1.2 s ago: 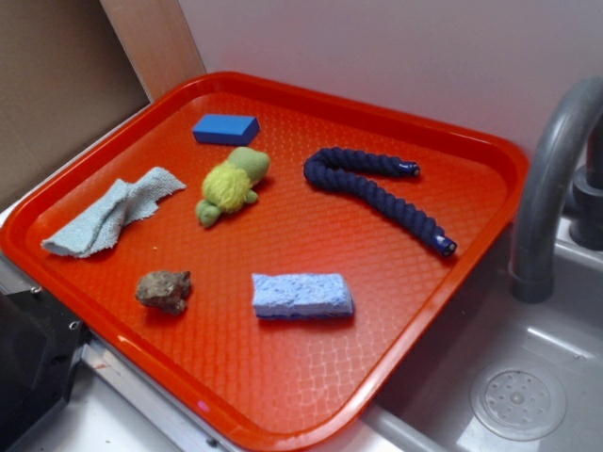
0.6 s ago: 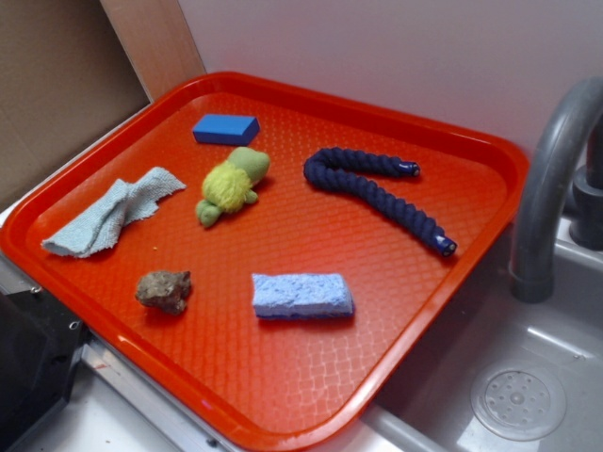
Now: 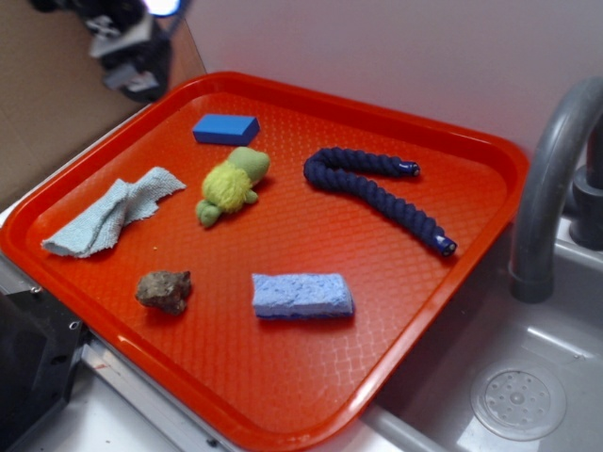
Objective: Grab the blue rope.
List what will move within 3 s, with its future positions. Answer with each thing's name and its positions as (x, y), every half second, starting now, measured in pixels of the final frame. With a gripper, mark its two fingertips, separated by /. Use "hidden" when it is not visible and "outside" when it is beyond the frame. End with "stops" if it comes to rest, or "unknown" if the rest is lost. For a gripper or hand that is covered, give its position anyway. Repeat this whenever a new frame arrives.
dark blue rope: (377, 188) (377, 188) (377, 188) (379, 188) (384, 186) (367, 188) (277, 126)
black robot gripper: (145, 94)/(175, 30) (272, 151)/(319, 85) (318, 208)/(375, 151) (351, 241)/(407, 184) (369, 235)/(406, 190) (358, 228)/(376, 195) (294, 126)/(286, 96)

